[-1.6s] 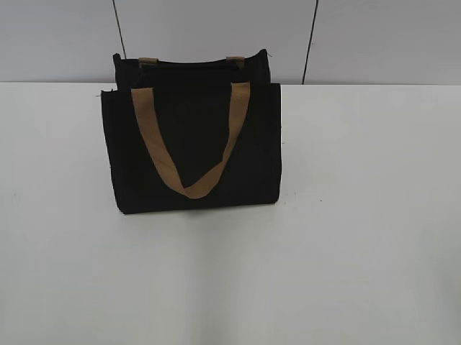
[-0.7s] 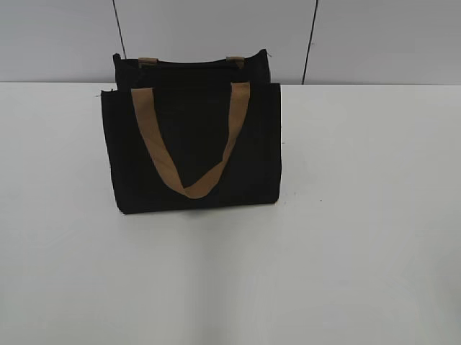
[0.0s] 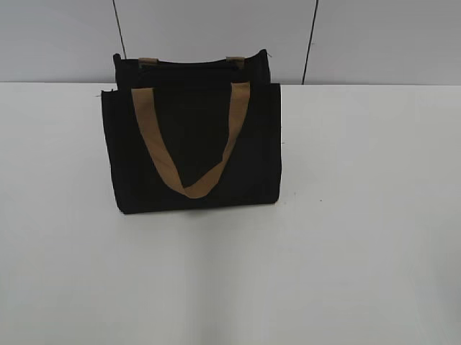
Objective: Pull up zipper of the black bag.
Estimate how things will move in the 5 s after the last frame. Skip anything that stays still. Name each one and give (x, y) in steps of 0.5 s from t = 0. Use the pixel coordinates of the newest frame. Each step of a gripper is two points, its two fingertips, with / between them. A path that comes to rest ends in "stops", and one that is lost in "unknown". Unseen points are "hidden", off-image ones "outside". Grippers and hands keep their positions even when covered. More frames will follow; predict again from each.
robot's left gripper: outside outside outside outside outside (14, 93)/(47, 102) (70, 120)/(92, 132) (115, 135)/(131, 149) (138, 135)/(152, 150) (149, 145)/(153, 149) (150, 146)/(152, 148)

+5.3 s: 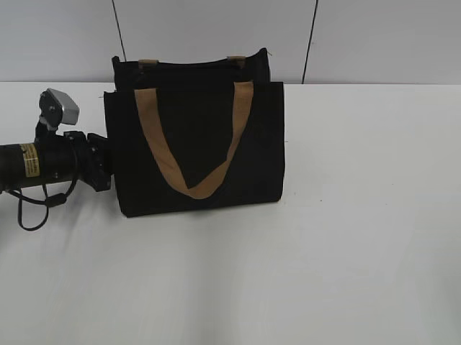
robot's left gripper: (151, 143)/(153, 147) (149, 141)/(155, 148) (151, 146)/(151, 147) (132, 124)/(132, 125) (105, 46)/(106, 46) (90, 17)/(91, 18) (90, 18)/(91, 19) (90, 18)/(91, 19) (88, 9)/(89, 9) outside/(87, 0) outside
robot's right gripper: outside outside outside outside outside outside outside outside outside (329, 66)/(358, 43) (183, 60)/(207, 36)

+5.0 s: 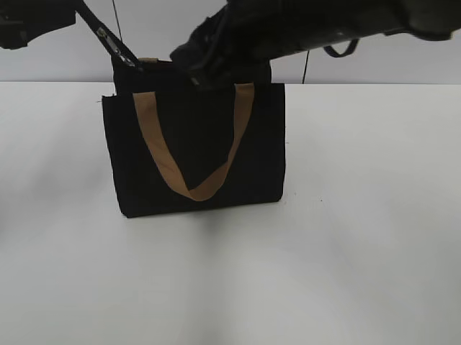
robot's right gripper: (183, 60)/(207, 36) (132, 65)/(152, 41) (115, 83)/(134, 57) (121, 72)/(134, 55) (123, 69)/(134, 55) (128, 62)/(129, 61) (129, 61)/(129, 61) (134, 54)/(134, 54) (154, 50)/(154, 50) (139, 53)/(139, 53) (122, 72)/(122, 71)

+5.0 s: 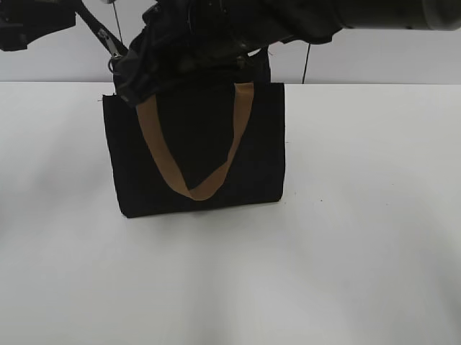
black tote bag with brown handles: (194, 136) (194, 136) (194, 136) (194, 136) (194, 136) (194, 136) (194, 136) (194, 136) (196, 134) (199, 131) (202, 128)
robot's left gripper: (86, 2)/(87, 2) (86, 2)/(87, 2) (86, 2)/(87, 2) (86, 2)/(87, 2) (87, 3)/(88, 4) (86, 7)/(87, 8) (86, 8)/(87, 9) (86, 9)/(87, 9) (86, 0)/(87, 1) outside outside
robot's right gripper: (122, 70)/(123, 69) (119, 76)/(139, 55) (123, 79)/(143, 58) (113, 81)/(134, 61) (118, 79)/(130, 68) (120, 78)/(126, 72) (119, 66)/(119, 66) (139, 61)/(139, 61) (161, 52)/(161, 52) (173, 55)/(173, 55) (197, 64)/(197, 64)

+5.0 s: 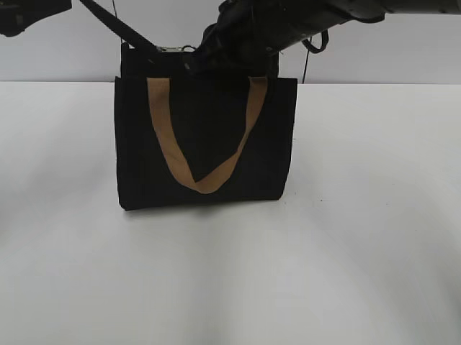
black tote bag with brown handles: (202, 128) (200, 127) (200, 127) (196, 133) (194, 137) stops
robot's left gripper: outside outside outside (78, 9)/(79, 10) (53, 14)/(73, 24) outside outside/(2, 91) outside/(23, 129) outside/(18, 112) outside outside
robot's right gripper: (200, 63)/(200, 63) (233, 58)/(233, 58) (274, 53)/(274, 53) (277, 56)/(280, 55) (279, 45)/(304, 33) (303, 48)/(328, 31) (320, 74)/(343, 56) (350, 78)/(379, 70) (448, 91)/outside outside outside

